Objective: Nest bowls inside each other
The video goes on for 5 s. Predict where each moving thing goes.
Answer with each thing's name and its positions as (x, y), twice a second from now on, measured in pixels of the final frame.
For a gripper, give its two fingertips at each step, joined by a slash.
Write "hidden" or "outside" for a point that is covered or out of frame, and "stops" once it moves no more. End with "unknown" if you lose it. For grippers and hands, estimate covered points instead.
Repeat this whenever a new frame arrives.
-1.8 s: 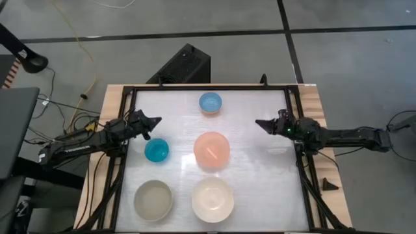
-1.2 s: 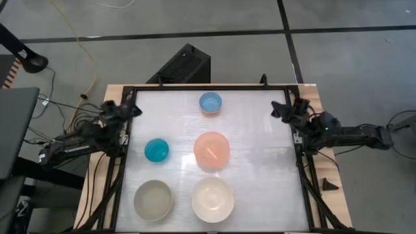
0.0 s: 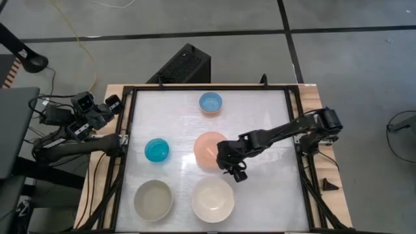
large peach bowl: (212, 151) (211, 161) (210, 171) (209, 181) (209, 187) (209, 191) (210, 184) (212, 178) (213, 174) stops
robot's left gripper: (112, 114)/(112, 114) (112, 115)/(112, 115) (110, 113)/(110, 113) (116, 113)/(116, 113) (117, 105)/(117, 105) (116, 118)/(116, 118) (116, 119)/(116, 119) (115, 121)/(115, 121) (115, 121)/(115, 121) (124, 142)/(123, 142) (145, 159)/(142, 160)
robot's right gripper: (223, 173)/(219, 165) (221, 165)/(219, 158) (214, 156)/(214, 155) (217, 191)/(216, 190) (212, 209)/(211, 208) (209, 215)/(209, 214) (207, 209)/(208, 206) (202, 202)/(204, 197) (200, 195)/(204, 185) (195, 177)/(201, 167) (227, 155)/(236, 147)

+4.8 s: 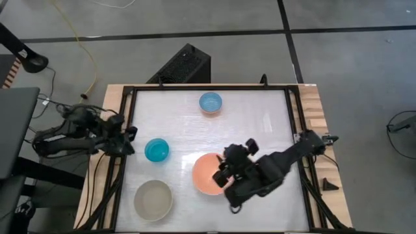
large grey bowl: (153, 200) (153, 200) (153, 200) (152, 193) (157, 192) (159, 189) (160, 188) (160, 188) (173, 195) (190, 193) (210, 167)
robot's left gripper: (133, 152)/(131, 153) (156, 175)/(153, 177) (164, 186)/(162, 191) (165, 182)/(164, 186) (167, 181)/(166, 186) (170, 167)/(169, 172) (170, 167)/(169, 171) (165, 168)/(164, 172) (173, 177)/(173, 177) (199, 177)/(199, 177) (203, 153)/(203, 153)
robot's right gripper: (217, 156)/(225, 148) (244, 160)/(252, 153) (251, 161)/(256, 156) (253, 163)/(258, 157) stops

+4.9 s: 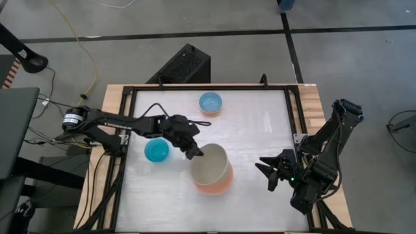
large grey bowl: (209, 165) (213, 174) stops
robot's left gripper: (204, 154)/(204, 154) (208, 160)/(208, 160) (208, 160)/(209, 161) (210, 150)/(213, 158) (204, 126)/(208, 133) (183, 121)/(186, 127) (171, 131)/(172, 136) (158, 130)/(160, 136) (156, 129)/(159, 134) (157, 128)/(160, 132) (162, 128)/(165, 132)
robot's right gripper: (255, 164)/(259, 158) (256, 167)/(260, 161) (258, 171)/(262, 165) (257, 172)/(261, 165) (252, 167)/(256, 160) (232, 166)/(235, 157) (207, 126)/(209, 120) (201, 119)/(203, 115) (209, 113)/(210, 107) (211, 115)/(211, 108) (211, 111)/(212, 109)

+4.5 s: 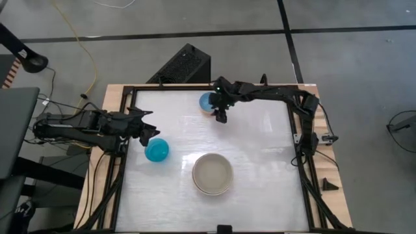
small blue and peach bowl: (211, 103) (211, 108) (211, 112) (211, 129) (214, 154) (213, 166) (211, 168) (211, 169) (209, 167) (209, 172) (210, 172)
robot's left gripper: (157, 128)/(160, 132) (162, 128)/(165, 132) (162, 124)/(165, 129) (149, 119)/(152, 124) (145, 120)/(146, 125) (145, 120)/(146, 125) (145, 123)/(146, 129) (145, 126)/(146, 132) (145, 127)/(146, 132) (145, 130)/(145, 136) (149, 149)/(149, 154)
robot's right gripper: (211, 115)/(211, 108) (211, 111)/(212, 109) (211, 118)/(211, 117) (210, 138)/(210, 137) (220, 164)/(221, 162) (203, 186)/(203, 184) (201, 184)/(202, 182) (206, 182)/(207, 180) (201, 181)/(203, 178) (200, 190)/(205, 182) (202, 182)/(208, 174)

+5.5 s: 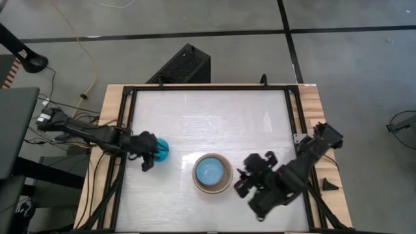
small teal bowl: (157, 150) (160, 151) (182, 158) (206, 168) (215, 171) stops
robot's left gripper: (160, 153)/(161, 158) (163, 159)/(164, 163) (183, 172)/(183, 172) (207, 180)/(207, 180) (218, 186)/(218, 186) (217, 181)/(217, 186) (220, 167)/(220, 176) (197, 134)/(198, 142) (169, 133)/(170, 139) (155, 125)/(154, 130) (154, 124)/(154, 128)
robot's right gripper: (236, 169)/(244, 162) (247, 171)/(255, 164) (251, 175)/(258, 168) (262, 186)/(268, 180) (271, 193)/(277, 185) (274, 193)/(280, 186) (273, 195)/(278, 187) (270, 181)/(273, 172) (269, 150)/(270, 146) (270, 137)/(271, 135) (273, 136)/(273, 135)

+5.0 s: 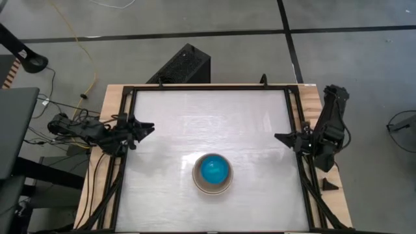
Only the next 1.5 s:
robot's left gripper: (154, 124)/(154, 128) (155, 128)/(156, 132) (163, 135)/(164, 137) (163, 134)/(164, 138)

